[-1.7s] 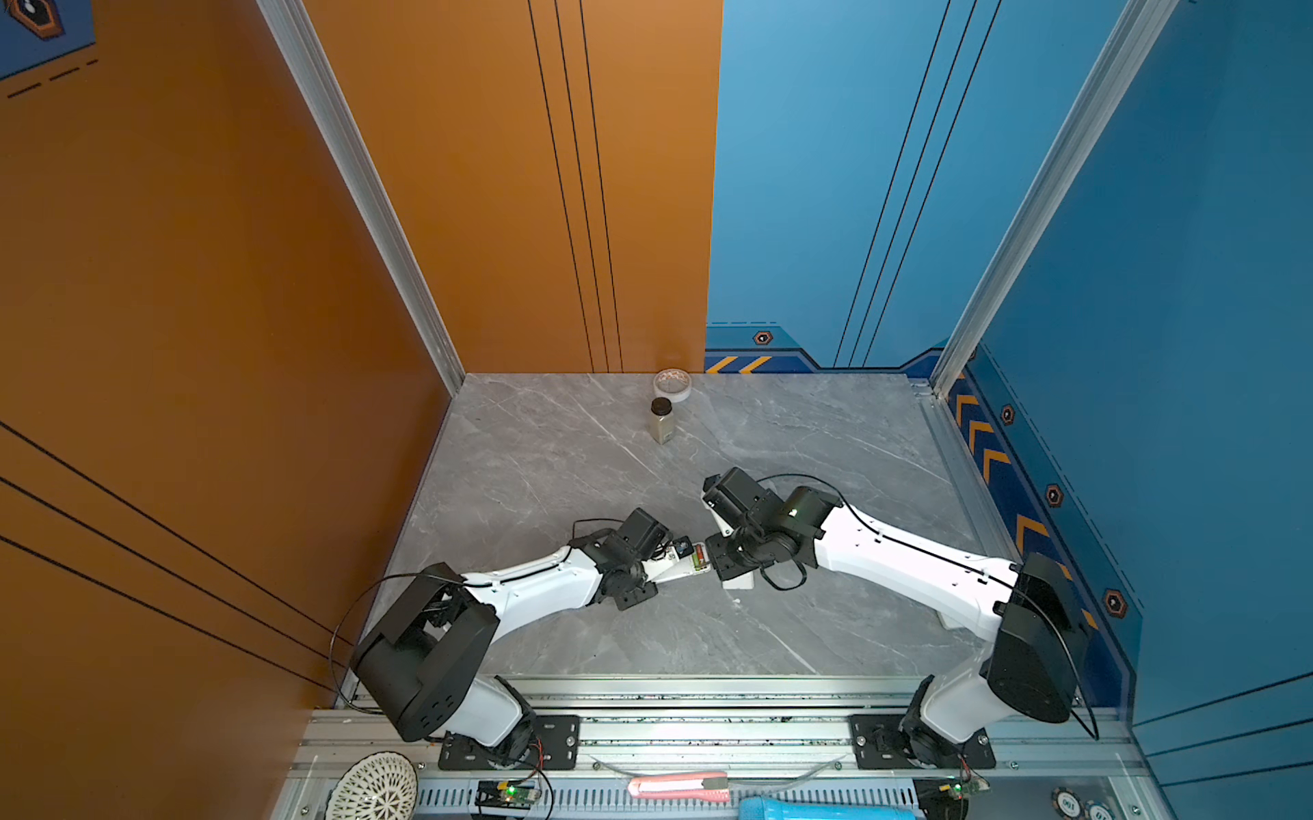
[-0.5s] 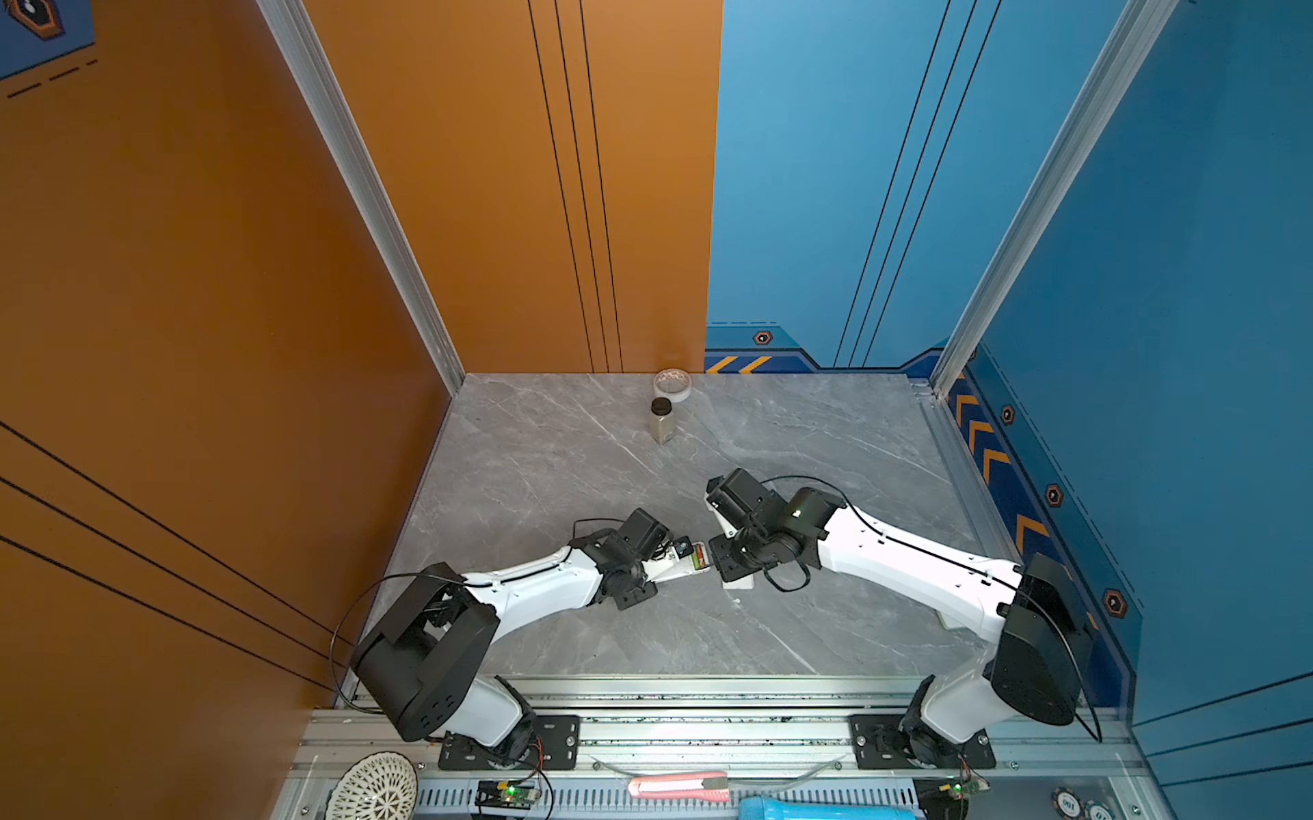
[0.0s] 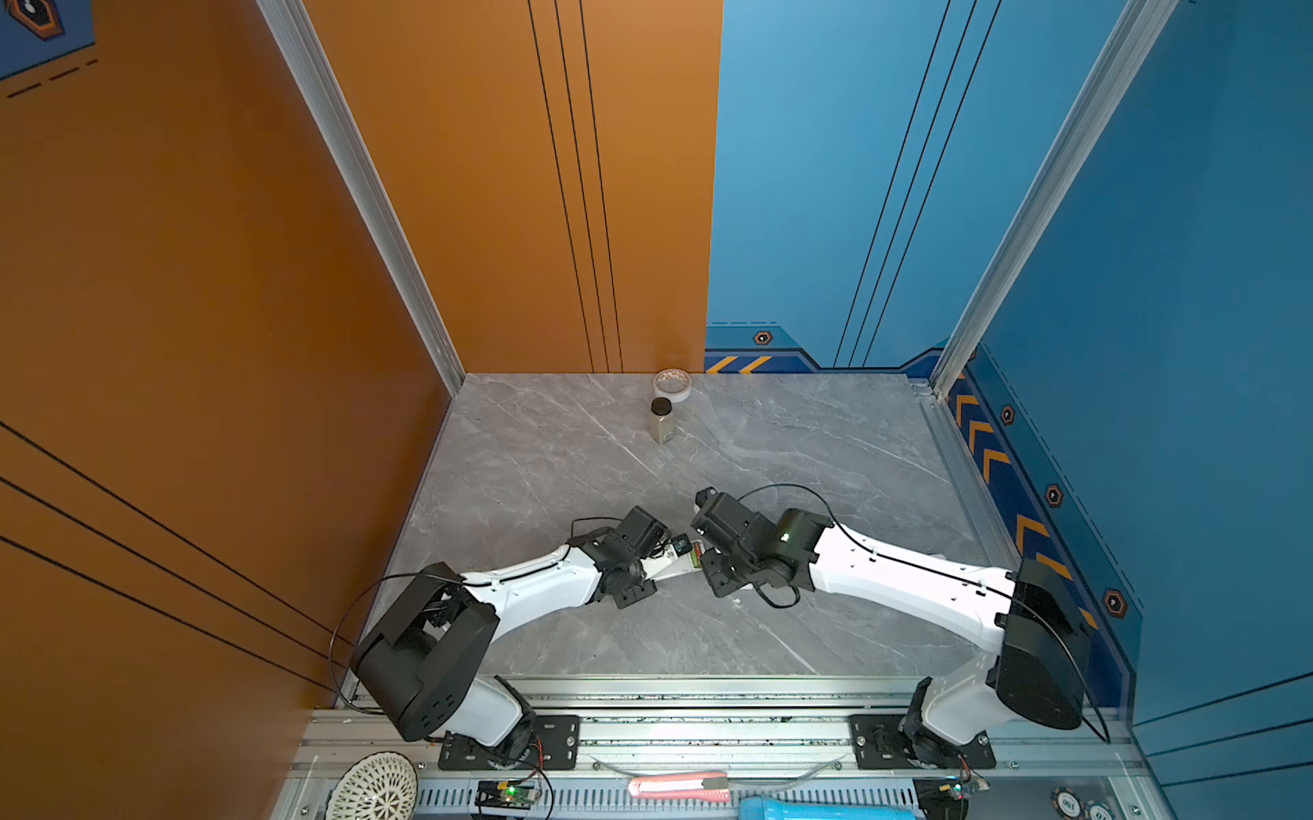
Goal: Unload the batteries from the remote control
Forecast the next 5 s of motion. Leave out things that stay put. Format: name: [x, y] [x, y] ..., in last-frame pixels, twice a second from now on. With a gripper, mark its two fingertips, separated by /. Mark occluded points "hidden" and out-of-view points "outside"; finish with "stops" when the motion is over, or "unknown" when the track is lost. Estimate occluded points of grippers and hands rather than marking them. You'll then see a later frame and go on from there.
white remote with open battery compartment: [671, 564] [670, 562] [668, 562] [667, 562] [669, 561] [669, 560] hidden hidden hidden [695, 576] [695, 576]
black-handled screwdriver: hidden hidden [725, 590] [724, 586] [733, 572] [767, 548] [777, 540] [786, 531] [790, 532] [772, 569] [765, 581]
green battery: [693, 558] [692, 554] [691, 550] [686, 544] [673, 536] [669, 537] hidden hidden hidden [720, 568] [720, 567]
robot's left gripper: [632, 560]/[643, 586] [632, 565]/[644, 590] [632, 570]/[645, 594] [634, 575]/[647, 599] [646, 582]/[656, 602] [633, 549]/[677, 568] [642, 574]/[689, 579] [649, 583]/[678, 588] [665, 584]/[690, 598] [663, 578]/[677, 604] [663, 575]/[675, 601]
robot's right gripper: [712, 570]/[723, 564] [718, 591]/[729, 585] [717, 591]/[729, 586] [715, 585]/[727, 580] [718, 579]/[730, 575] [770, 535]/[783, 534] [781, 523]/[794, 521] [790, 517]/[802, 516] [772, 535]/[784, 532] [762, 580]/[771, 574] [757, 585]/[767, 578]

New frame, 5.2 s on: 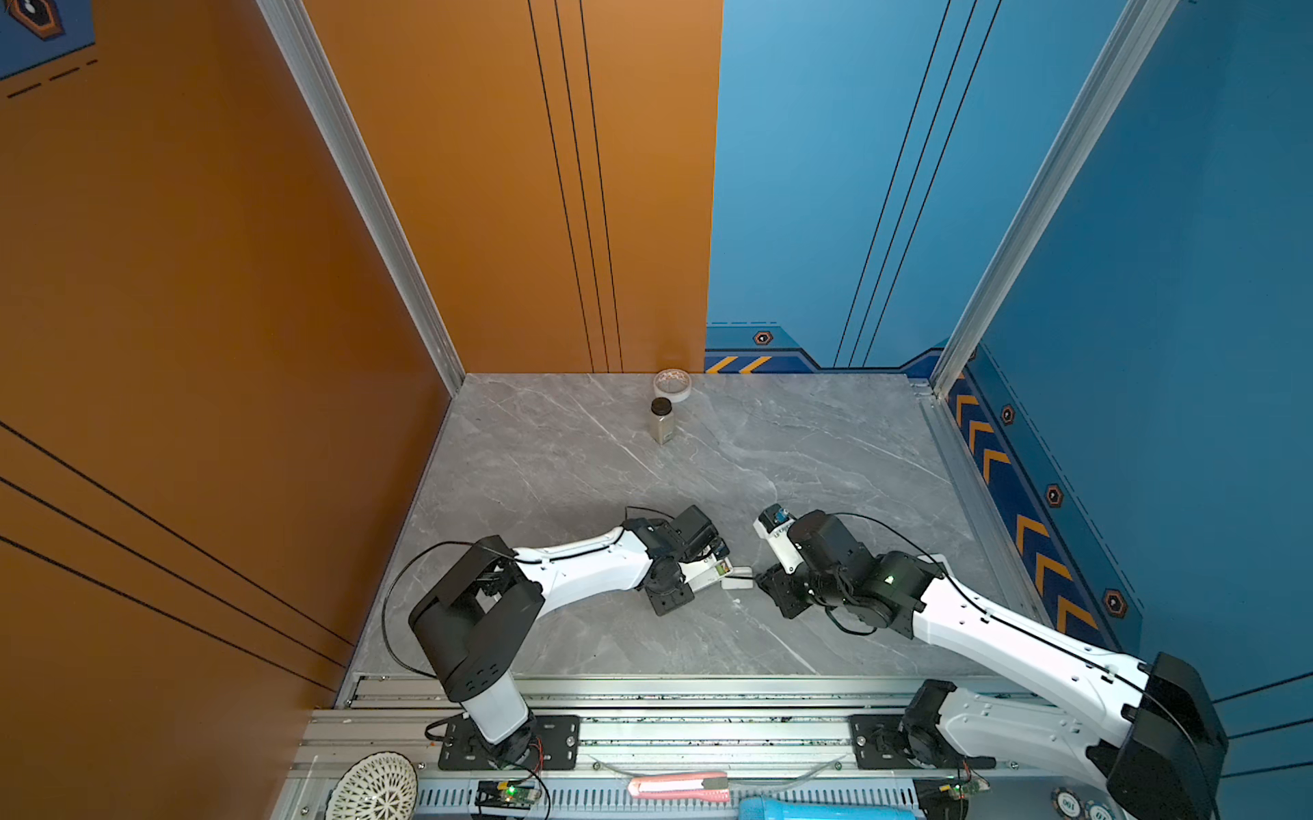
black-handled screwdriver: [765, 578] [763, 574] [763, 574] [767, 551] [769, 549] [793, 550] [780, 552] [775, 553] [799, 553] [790, 573] [771, 586]
green battery: [720, 566] [720, 564] [720, 564] [736, 607] [775, 670] [791, 690] stops
robot's right gripper: [759, 583]/[769, 576] [755, 578]/[766, 572] [754, 577]/[764, 571] [753, 555]/[764, 550] [760, 552]/[771, 549] [788, 549]/[800, 549] [788, 548]/[800, 548] [759, 553]/[770, 552] [787, 556]/[800, 557] [770, 585]/[783, 584] [759, 589]/[771, 588]

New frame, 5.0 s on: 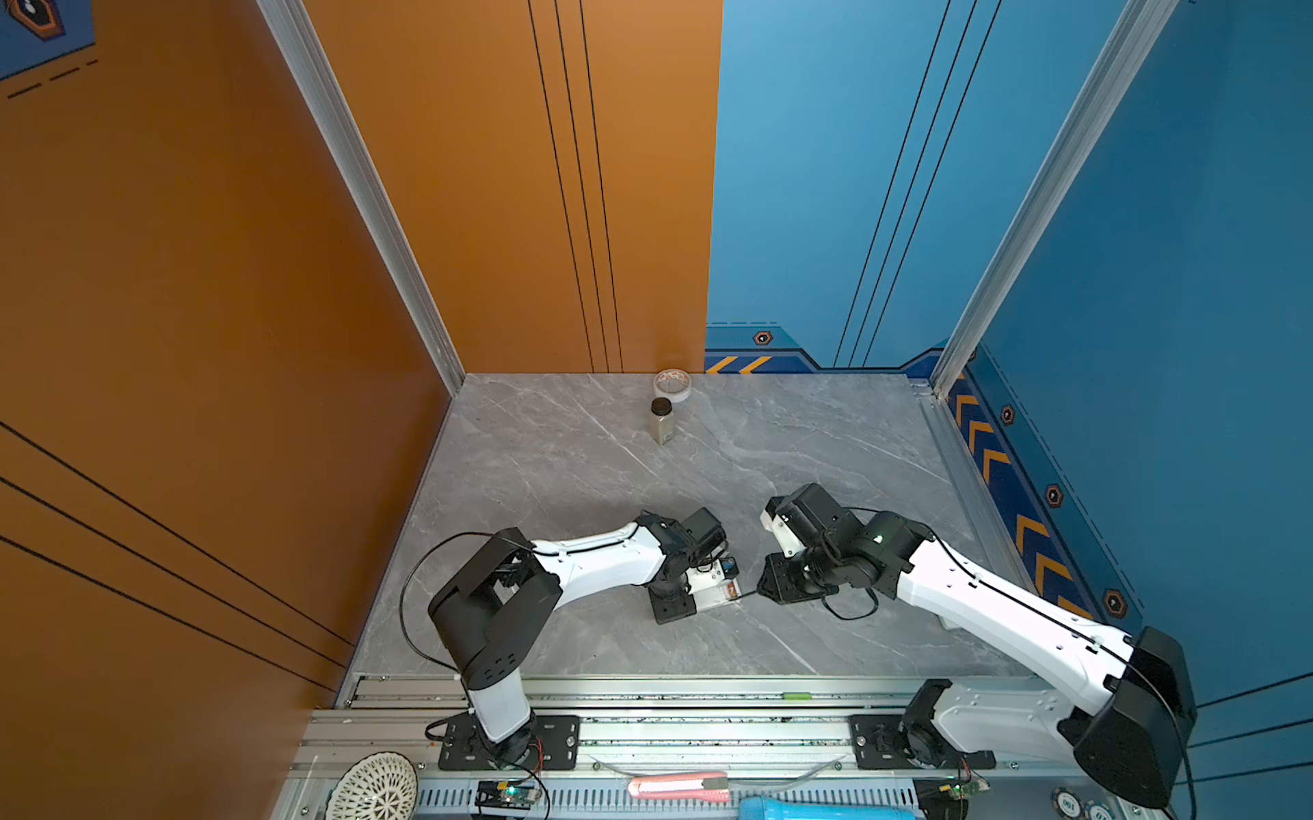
white remote with open battery compartment: [702, 597] [706, 586] stops
black-handled screwdriver: [771, 586] [773, 580] [780, 568] [777, 569] [775, 571] [773, 574] [769, 582] [747, 597] [755, 605] [773, 580] [767, 584]

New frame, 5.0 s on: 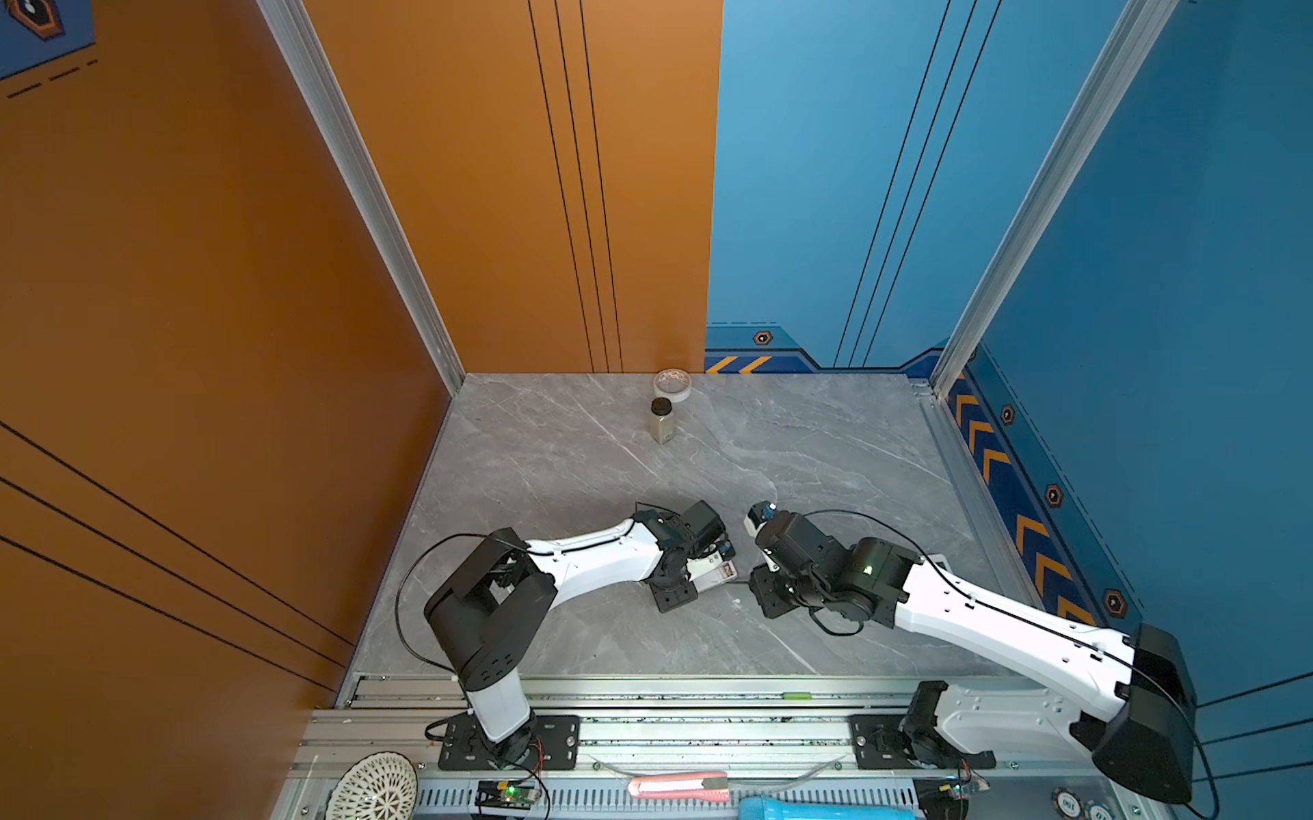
black-handled screwdriver: [767, 584] [771, 580] [771, 579] [770, 577] [769, 576] [767, 576] [766, 578] [791, 558] [806, 543] [809, 534] [798, 534]
robot's left gripper: [666, 573]/[677, 601] [667, 574]/[678, 601] [667, 575]/[678, 602] [667, 574]/[678, 602] [666, 574]/[677, 602] [664, 573]/[675, 601] [664, 572]/[674, 600] [659, 578]/[670, 606] [667, 590]/[678, 619] [670, 575]/[694, 622] [642, 469]/[688, 496]
robot's right gripper: [751, 586]/[763, 581] [757, 582]/[769, 577] [754, 581]/[766, 576] [753, 575]/[765, 571] [752, 576]/[764, 571] [750, 579]/[762, 574] [747, 581]/[759, 576] [771, 561]/[784, 558] [800, 532]/[813, 534] [794, 526]/[805, 529] [788, 522]/[800, 525]

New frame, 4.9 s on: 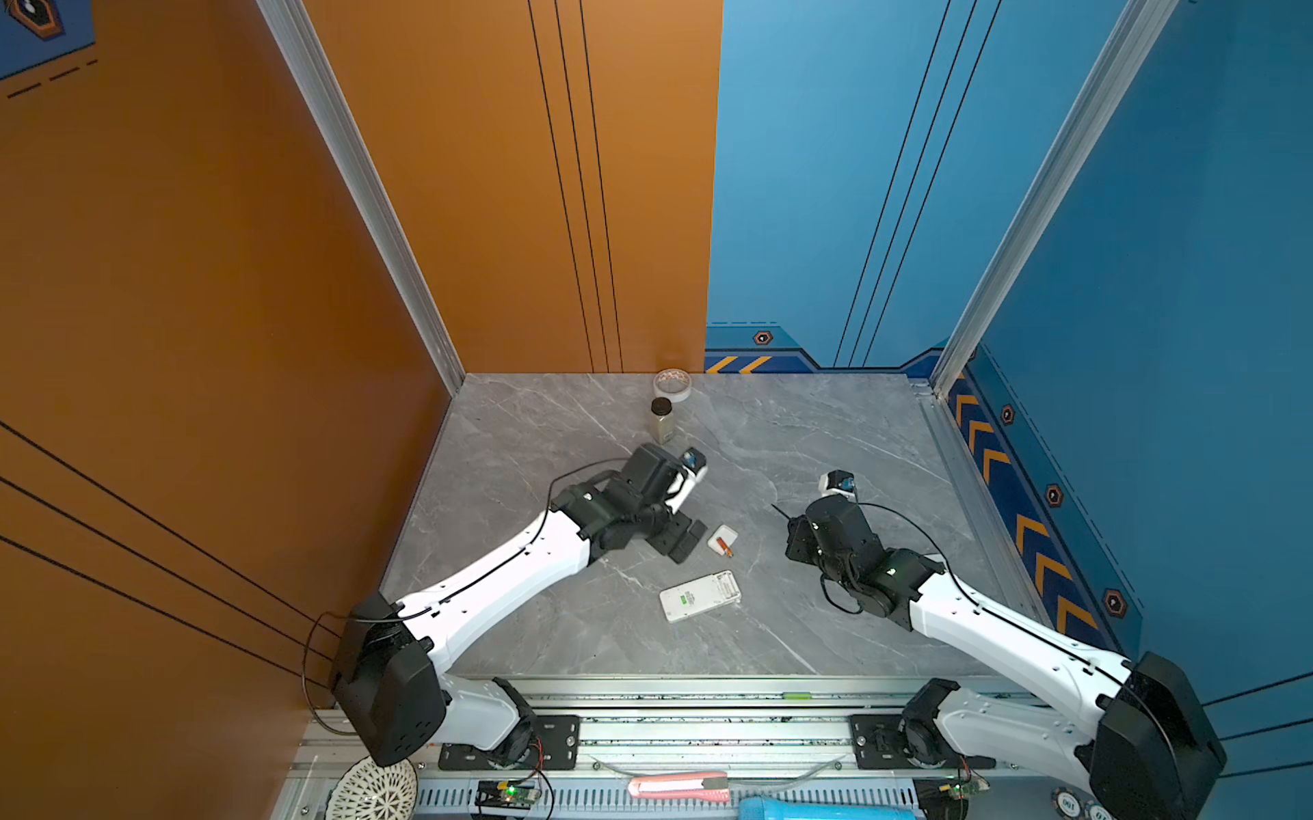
white remote with display: hidden hidden [946, 590] [946, 590] [913, 582] [899, 584] [898, 584] [897, 584] [897, 580] [892, 578] [858, 535]
black-handled screwdriver: [802, 531] [783, 546] [763, 561] stops
robot's left gripper: [657, 498]/[698, 532] [624, 442]/[672, 454] [651, 435]/[699, 448] [677, 462]/[723, 479] [670, 469]/[717, 486] [666, 475]/[712, 491] [663, 478]/[709, 495] [662, 480]/[709, 498] [660, 484]/[706, 501] [662, 483]/[709, 499] [713, 475]/[753, 471]
robot's right gripper: [790, 523]/[802, 526] [761, 542]/[789, 549] [901, 525]/[949, 567] [946, 581]/[984, 632] [911, 558]/[953, 598] [890, 549]/[936, 582] [904, 556]/[935, 609] [898, 554]/[915, 607] [901, 559]/[911, 602] [899, 564]/[907, 594] [863, 519]/[870, 547]

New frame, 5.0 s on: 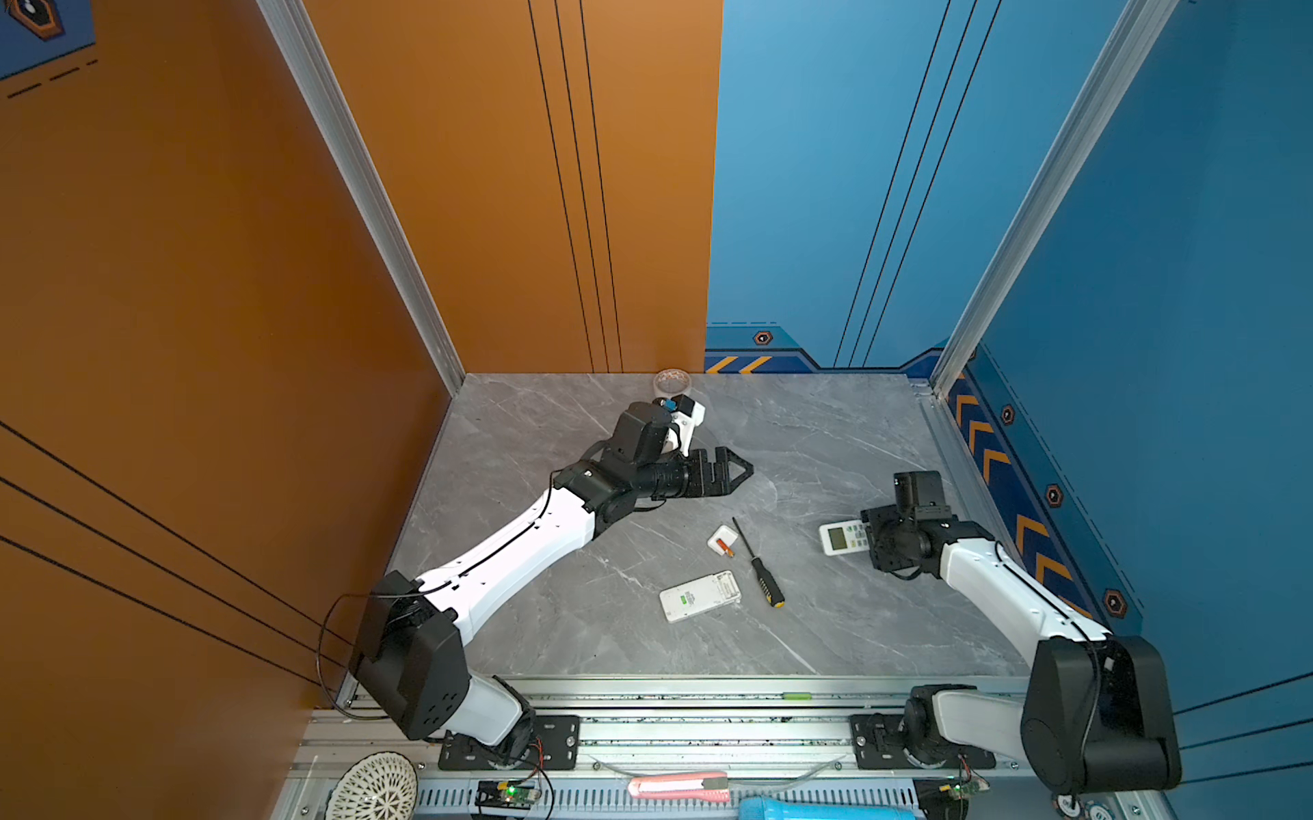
white remote with display: [858, 535] [786, 484] [773, 488] [765, 490] [760, 490] [739, 488] [741, 504] [753, 511] [763, 512] [793, 475] [788, 453]
robot's left gripper: [713, 475]/[753, 471] [739, 505]/[773, 496] [732, 508]/[757, 502] [744, 498]/[757, 496] [750, 496]/[755, 495] [726, 489]/[733, 493] [720, 500]/[723, 509] [733, 514]/[735, 523] [742, 515]/[745, 525] [703, 484]/[750, 521] [727, 484]/[747, 450]
robot's right gripper: [863, 519]/[870, 547] [791, 468]/[798, 495] [778, 473]/[784, 501] [775, 474]/[781, 501] [774, 470]/[780, 501] [787, 449]/[804, 500] [756, 478]/[775, 518] [745, 494]/[756, 520] [754, 498]/[756, 507] [814, 455]/[814, 463] [810, 424]/[810, 431]

